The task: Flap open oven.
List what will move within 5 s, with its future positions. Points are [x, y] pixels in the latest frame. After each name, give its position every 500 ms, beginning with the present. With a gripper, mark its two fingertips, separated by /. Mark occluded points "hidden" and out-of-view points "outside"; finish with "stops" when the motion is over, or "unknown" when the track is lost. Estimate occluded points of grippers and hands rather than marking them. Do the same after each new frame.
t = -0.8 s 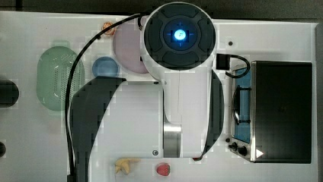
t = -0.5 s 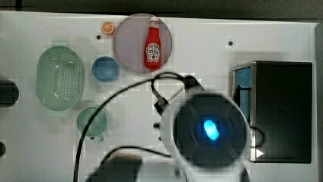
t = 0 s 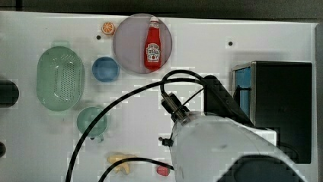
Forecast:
blue oven door with black handle: [242, 105] [242, 105] [242, 105] [242, 105] [242, 105] [242, 105] [242, 105] [241, 105] [236, 105] [221, 104] [218, 104]
robot gripper: [210, 136]/[201, 119] [205, 128]/[197, 109] [216, 124]/[210, 106] [230, 121]/[227, 103] [237, 113]/[230, 103] [240, 107]/[233, 104] [239, 105]/[235, 105] [237, 104]/[233, 104] [227, 104]/[223, 104] [207, 102]/[204, 102] [204, 102]/[201, 102]

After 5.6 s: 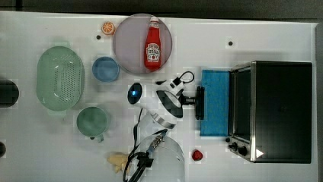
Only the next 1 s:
robot gripper: [201, 101]/[198, 101] [203, 104]/[197, 97] [205, 107]/[195, 94]

